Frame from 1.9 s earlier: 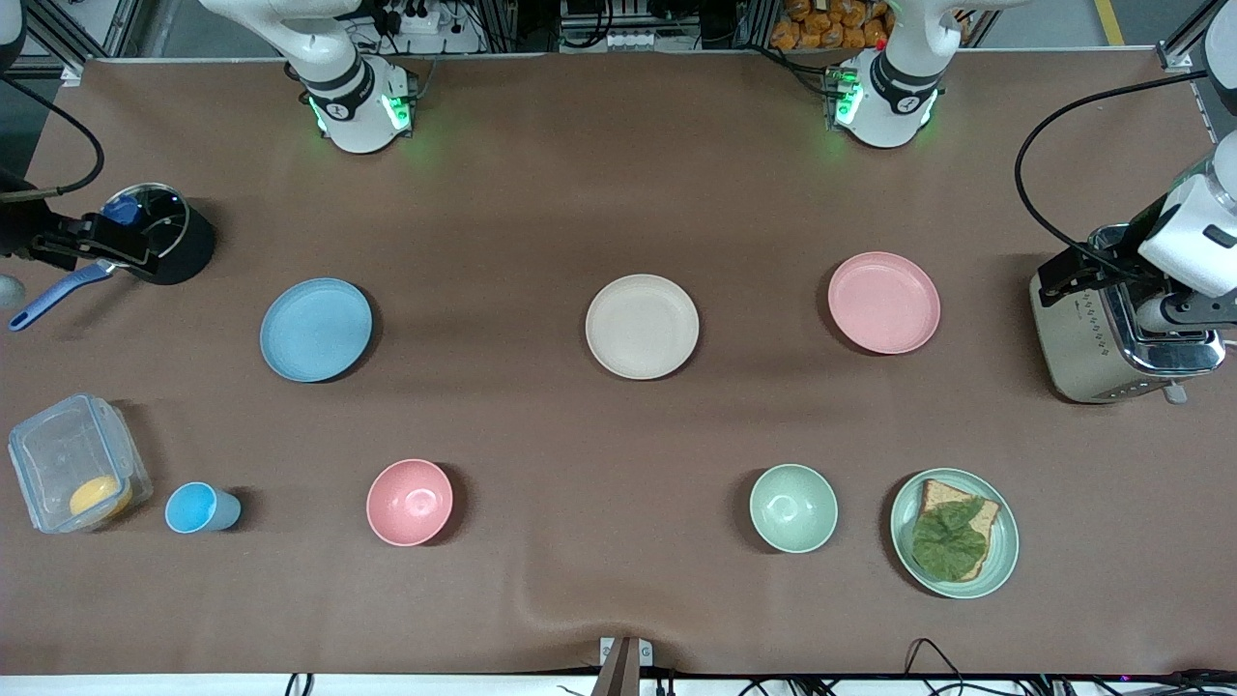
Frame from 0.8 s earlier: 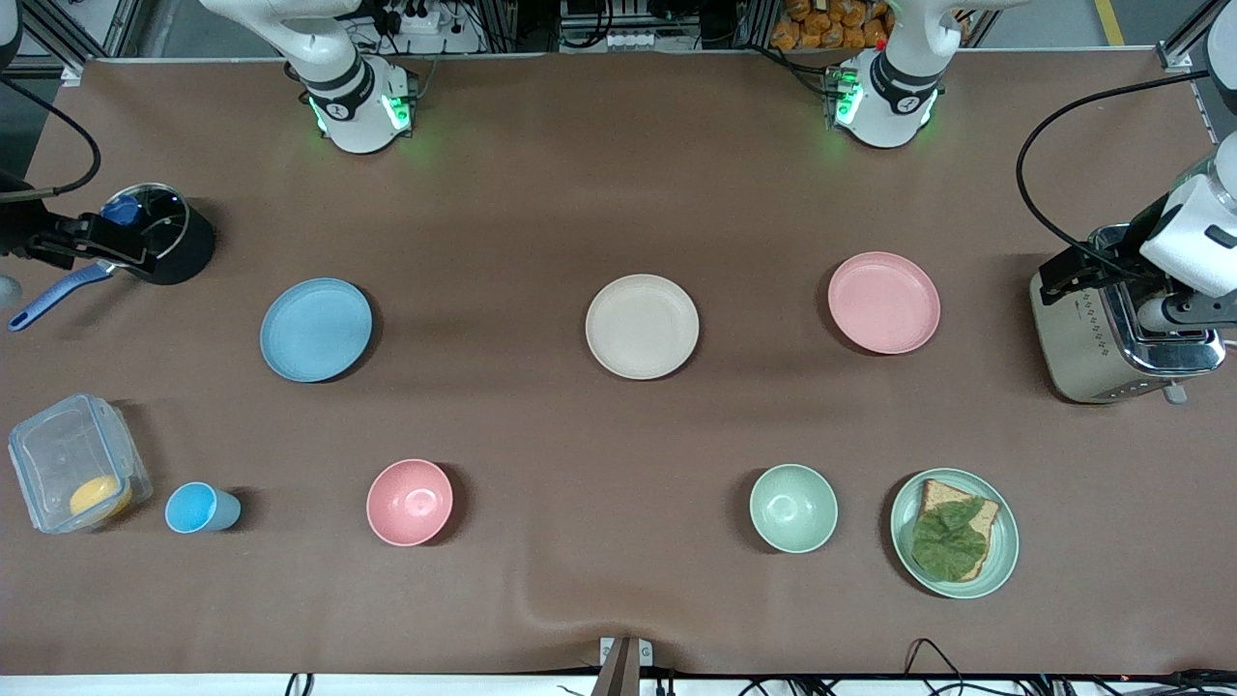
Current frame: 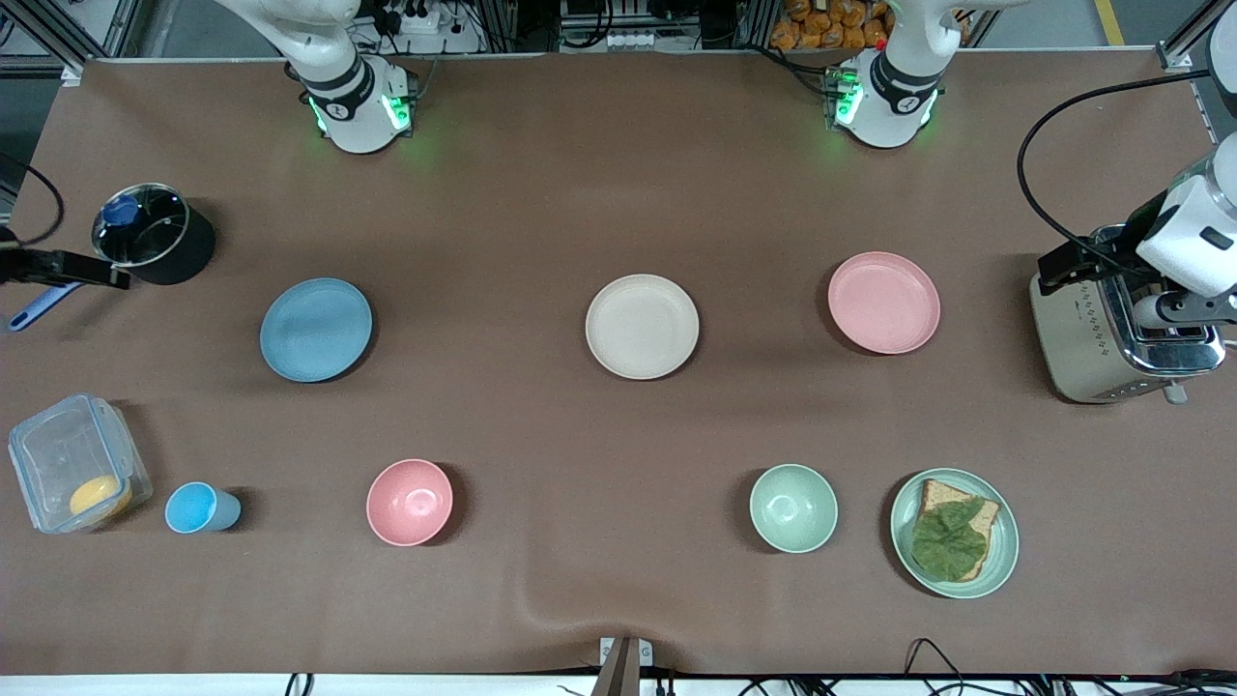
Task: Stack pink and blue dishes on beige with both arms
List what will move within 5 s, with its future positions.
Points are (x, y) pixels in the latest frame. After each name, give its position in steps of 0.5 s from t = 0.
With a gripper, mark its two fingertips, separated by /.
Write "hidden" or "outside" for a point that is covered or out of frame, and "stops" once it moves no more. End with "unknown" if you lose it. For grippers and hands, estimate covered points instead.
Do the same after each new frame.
blue plate: (317, 329) (317, 329) (317, 329) (317, 329) (320, 330) (327, 331) (325, 334) (325, 336) (325, 336) (335, 335) (395, 327)
pink plate: (883, 302) (883, 302) (883, 302) (883, 302) (883, 302) (883, 302) (883, 311) (877, 326) (796, 350) (667, 352) (655, 343)
robot's left gripper: (1044, 289)/(1124, 285) (1012, 313)/(1083, 309) (931, 339)/(983, 337) (908, 320)/(952, 322) (912, 315)/(952, 324) (914, 322)/(931, 330) (923, 327)/(927, 329) (938, 342)/(942, 345) (831, 362)/(836, 364) (709, 361)/(714, 363) (691, 345)/(696, 346)
robot's right gripper: (70, 281)/(127, 282) (151, 319)/(199, 315) (218, 336)/(257, 329) (253, 343)/(288, 334) (268, 343)/(286, 337) (279, 338)/(281, 337) (275, 340)/(277, 340) (276, 341)/(278, 341) (277, 342)/(279, 341) (278, 342)/(279, 342) (316, 343)/(318, 342)

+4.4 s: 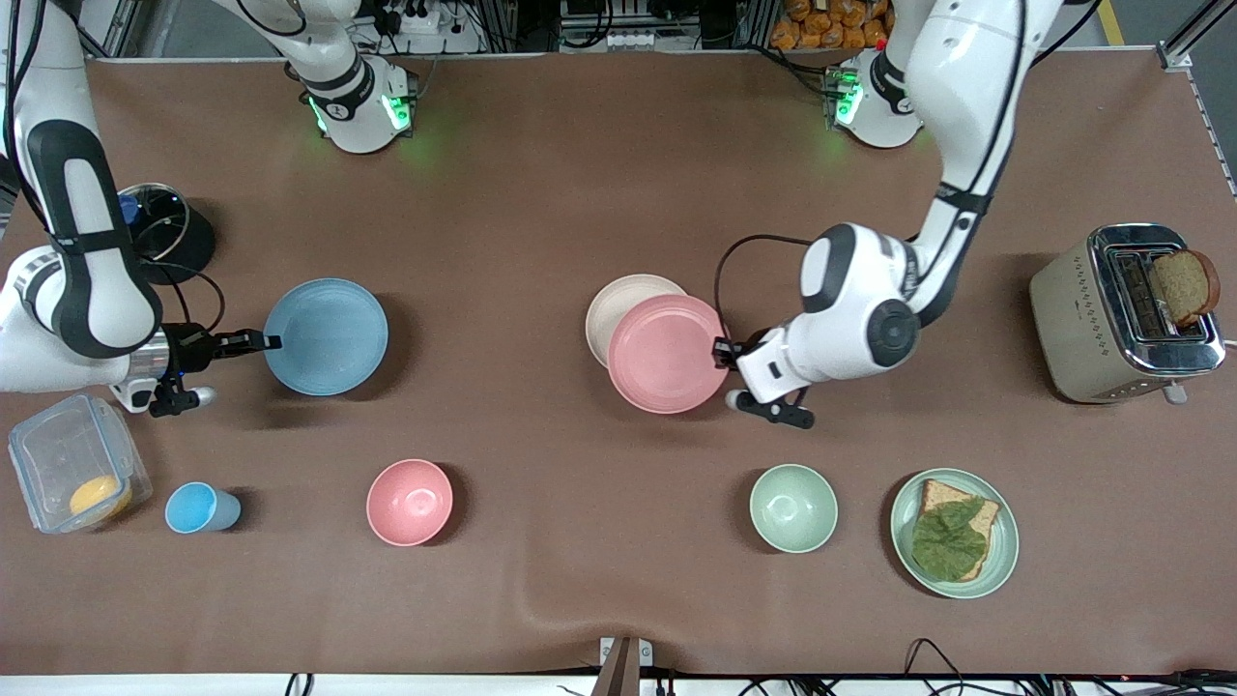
blue plate: (325, 336) (384, 328) (444, 320) (507, 313) (579, 308) (636, 305) (636, 314) (636, 322) stops
pink plate: (669, 354) (657, 344) (645, 335) (638, 329) (638, 329) (638, 329) hidden hidden hidden hidden hidden
robot's left gripper: (717, 362)/(722, 364) (690, 347)/(695, 348) (681, 332)/(689, 335) (729, 362)/(772, 375) (884, 347)/(956, 361) (969, 329)/(1048, 338) (1040, 304)/(1119, 307) (1048, 304)/(1127, 306) stops
robot's right gripper: (277, 342)/(279, 342) (302, 343)/(304, 342) (380, 337)/(382, 336) (461, 309)/(463, 309) (548, 291)/(550, 290) (587, 313)/(590, 312) (578, 330)/(601, 326) (482, 358)/(525, 354) (278, 359)/(330, 355) (164, 344)/(224, 337) (103, 274)/(174, 275)

